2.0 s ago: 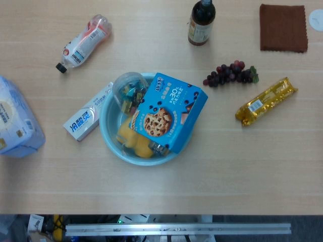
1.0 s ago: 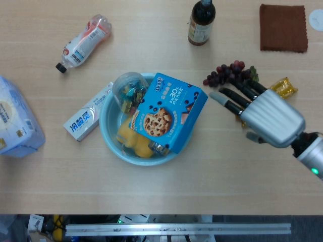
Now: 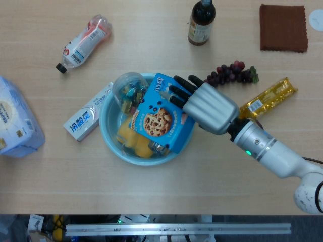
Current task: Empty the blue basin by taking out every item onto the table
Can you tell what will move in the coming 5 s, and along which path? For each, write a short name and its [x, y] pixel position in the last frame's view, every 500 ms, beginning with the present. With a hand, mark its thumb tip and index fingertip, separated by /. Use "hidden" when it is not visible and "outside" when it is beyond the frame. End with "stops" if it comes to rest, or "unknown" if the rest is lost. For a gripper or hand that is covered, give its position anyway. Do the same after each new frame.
blue cookie box: [169, 113] [158, 111] [148, 108] [166, 97] [232, 77] [278, 70] [287, 57] [272, 56] [263, 56] [260, 33] [256, 31]
clear jar of binder clips: [132, 94] [127, 93] [122, 93] stops
bunch of purple grapes: [231, 75] [231, 75] [231, 75] [231, 75] [231, 75] [231, 75] [231, 75] [230, 77] [229, 82] stops
right robot hand: [199, 124]/[160, 93] [183, 120]/[146, 88] [168, 113]/[142, 94] [185, 103]/[161, 81] [259, 91]/[239, 62] [303, 89]/[289, 54] [308, 75]/[300, 42] [291, 73]/[285, 40] [276, 75]/[268, 41] [259, 86]/[241, 43] [225, 118]/[197, 93]

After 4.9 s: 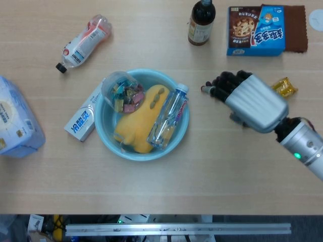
clear water bottle: [169, 117] [169, 117] [169, 117] [169, 117] [168, 117] [167, 117] [175, 115] [216, 100] [236, 110] [241, 122] [232, 117]
right robot hand: [231, 116]/[202, 89] [201, 126]/[177, 110] [185, 128]/[162, 115] [179, 126]/[154, 112] [175, 124]/[151, 110] [173, 122]/[152, 112] [181, 119]/[158, 106] [221, 108]/[198, 90] [242, 117]/[220, 101] [245, 127]/[225, 112] [244, 124]/[222, 104]

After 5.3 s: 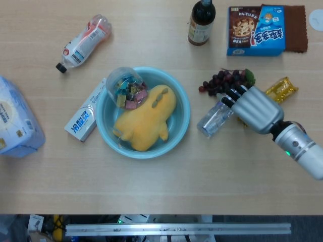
clear jar of binder clips: [127, 88] [127, 88] [127, 88] [127, 88] [127, 88] [127, 88] [127, 88] [126, 87] [123, 82] [120, 79] [120, 79]
yellow plush toy: [145, 118] [145, 118] [145, 118] [145, 118] [145, 118] [145, 118] [145, 118] [143, 118] [134, 116] [129, 116] [128, 115]
blue plastic basin: [143, 112] [143, 112] [143, 112] [143, 112] [143, 112] [143, 112] [143, 112] [141, 112] [132, 109] [126, 108] [125, 107]
silver toothpaste box: [90, 110] [90, 110] [90, 110] [90, 110] [90, 110] [90, 110] [90, 110] [90, 110] [87, 107] [82, 106] [81, 106]
left robot hand: outside outside [6, 140]/[0, 88] [26, 136]/[26, 82] [59, 125]/[66, 69] [67, 115]/[74, 58] [47, 119]/[50, 60] [39, 121]/[40, 62] [35, 119]/[36, 59] [40, 118]/[42, 58] [62, 114]/[69, 56]
right robot hand: [241, 121]/[218, 95] [270, 105]/[247, 74] [282, 107]/[266, 79] [293, 107]/[278, 79] [293, 113]/[278, 87] [259, 128]/[242, 108] [225, 137]/[206, 121] [209, 139]/[188, 124] [193, 142]/[173, 130] [202, 136]/[181, 121] [253, 113]/[234, 90]

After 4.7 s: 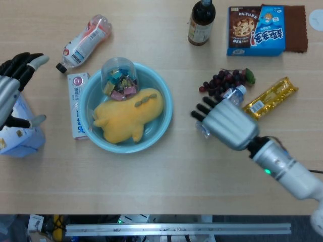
clear jar of binder clips: [120, 79] [120, 79] [120, 79] [120, 79] [120, 79] [120, 79] [120, 79] [121, 81] [121, 85] [120, 89] [119, 84]
yellow plush toy: [128, 115] [128, 115] [128, 115] [128, 115] [128, 115] [128, 115] [128, 115] [129, 117] [130, 121] [129, 124] [129, 126]
blue plastic basin: [125, 107] [125, 107] [125, 107] [125, 107] [125, 107] [125, 107] [125, 107] [126, 109] [127, 113] [127, 117] [127, 118]
left robot hand: [45, 117]/[48, 58] [74, 111]/[83, 55] [90, 99]/[102, 45] [101, 90]/[111, 40] [109, 85]/[110, 41] [118, 86]/[112, 45] [121, 87]/[114, 53] [123, 88]/[116, 58] [122, 91]/[114, 64] [112, 98]/[114, 70] [106, 95]/[112, 65]
right robot hand: [213, 132]/[192, 114] [279, 100]/[262, 74] [307, 95]/[294, 67] [308, 97]/[296, 70] [309, 99]/[297, 72] [310, 101]/[298, 73] [312, 100]/[300, 73] [314, 100]/[302, 72] [316, 99]/[305, 71] [315, 98]/[304, 70] [313, 98]/[302, 70]

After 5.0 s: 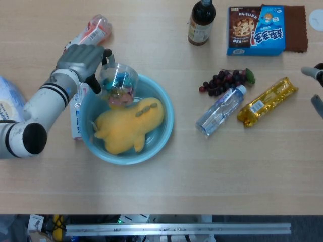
clear jar of binder clips: [119, 84] [86, 58] [58, 57] [55, 79] [48, 97] [47, 104] stops
yellow plush toy: [129, 126] [129, 126] [129, 126] [129, 126] [129, 126] [129, 126] [129, 126] [129, 126] [129, 126] [134, 126] [148, 127]
blue plastic basin: [127, 118] [127, 118] [127, 118] [127, 118] [127, 118] [127, 118] [127, 118] [127, 118] [127, 118] [132, 119] [146, 121]
left robot hand: [106, 95]/[112, 65] [72, 72]/[79, 39] [47, 71]/[51, 38] [48, 86]/[53, 50] [51, 88]/[57, 41] [52, 92]/[57, 46] [54, 121]/[53, 82] [60, 140]/[58, 103] [69, 147]/[69, 111] [81, 148]/[83, 114] [96, 148]/[99, 114]
right robot hand: [313, 98]/[302, 70] [310, 101]/[298, 74] [308, 104]/[296, 76] [307, 105]/[295, 77] [302, 107]/[289, 80] [281, 116]/[263, 92] [283, 114]/[266, 90] [288, 113]/[271, 89] [293, 112]/[276, 88] [297, 111]/[281, 86] [297, 111]/[281, 86]

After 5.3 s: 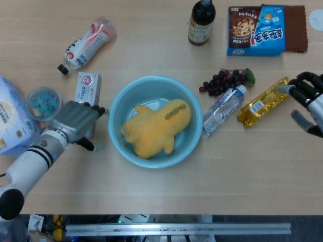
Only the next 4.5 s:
yellow plush toy: [156, 128] [156, 128] [156, 128] [156, 128] [156, 128] [153, 124] [158, 105] [244, 70] [279, 64] [267, 73]
left robot hand: [103, 146]/[107, 111] [74, 123]/[74, 77] [54, 117]/[51, 64] [42, 122]/[39, 68] [37, 125]/[33, 71] [36, 125]/[30, 70] [33, 122]/[28, 66] [37, 123]/[33, 67] [39, 124]/[36, 68] [26, 118]/[21, 64]
right robot hand: [293, 113]/[277, 88] [247, 135]/[220, 105] [204, 138]/[172, 109] [180, 133]/[151, 109] [169, 131]/[143, 110] [168, 127]/[143, 108] [181, 114]/[156, 89] [265, 86]/[250, 54] [300, 80]/[291, 50] [307, 79]/[293, 31]

